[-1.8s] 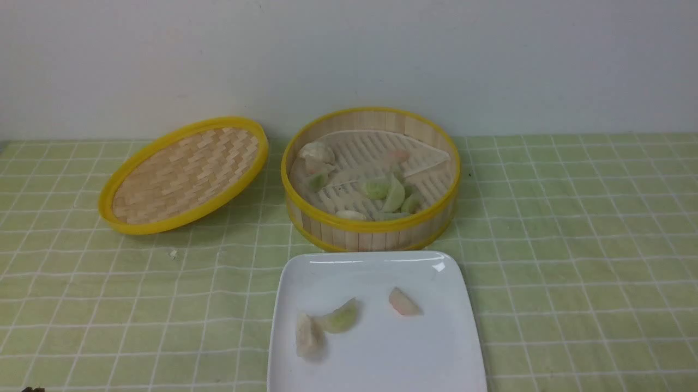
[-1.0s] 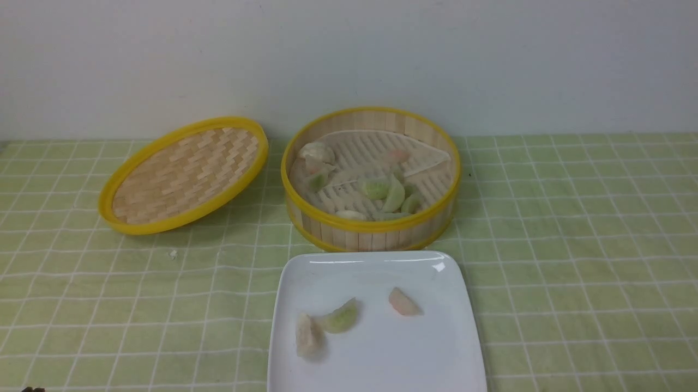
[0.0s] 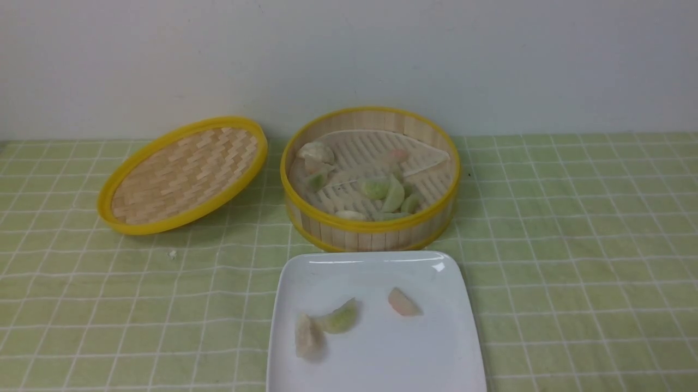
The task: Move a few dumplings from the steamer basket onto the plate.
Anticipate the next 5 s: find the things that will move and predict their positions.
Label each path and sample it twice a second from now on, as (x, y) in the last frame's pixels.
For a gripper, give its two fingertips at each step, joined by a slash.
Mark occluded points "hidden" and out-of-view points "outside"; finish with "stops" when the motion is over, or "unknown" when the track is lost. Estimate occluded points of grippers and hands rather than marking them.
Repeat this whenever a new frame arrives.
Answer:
green dumpling: (320, 181) (320, 181) (320, 181) (320, 181) hidden hidden hidden hidden (332, 286) (325, 299) (324, 302)
robot's left gripper: outside outside (179, 142)/(179, 142) (308, 140)/(309, 140) (311, 164)/(331, 178) (309, 180)/(321, 190) (322, 131)/(333, 137) (352, 128)/(367, 134) (332, 285)/(345, 292) (327, 251)/(349, 264) (262, 171)/(262, 171)
robot's right gripper: outside outside outside outside outside outside outside outside outside outside (562, 116)/(562, 116)

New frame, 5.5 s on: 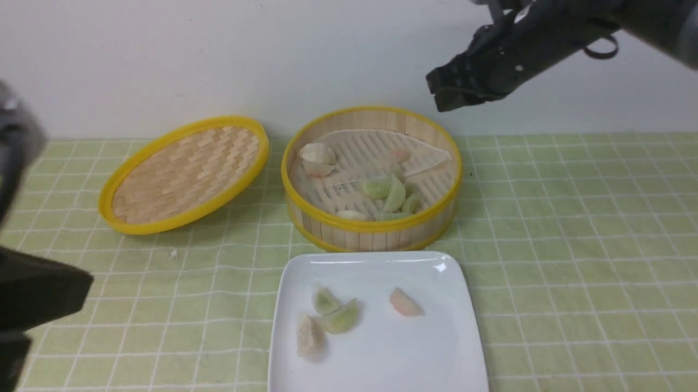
pink dumpling: (397, 156) (397, 156) hidden hidden (442, 51) hidden hidden (400, 352) stops
robot's left gripper: (81, 287)/(81, 287) outside outside outside outside outside outside outside outside (109, 152)/(109, 152) (130, 140)/(130, 140)
robot's right gripper: (439, 104)/(444, 103) (390, 132)/(414, 122) (388, 160)/(404, 149) (397, 131)/(413, 121) (418, 41)/(440, 33) (467, 211)/(489, 202) (410, 332)/(430, 320) (383, 318)/(423, 297) (560, 88)/(561, 88) outside outside

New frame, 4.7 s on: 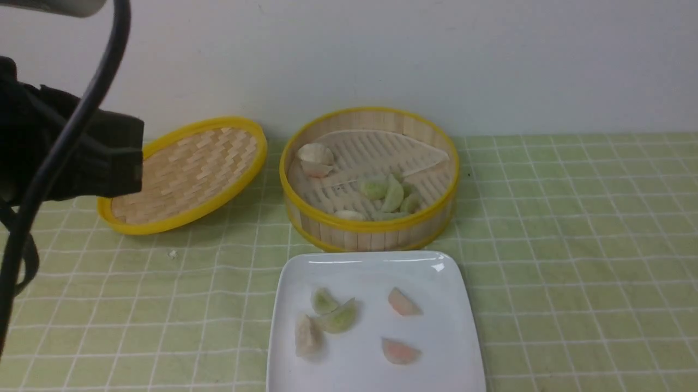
robot's left gripper: (134, 133)/(134, 133) (98, 155)/(98, 155) outside outside (12, 241)/(12, 241) (39, 391)/(39, 391) outside stops

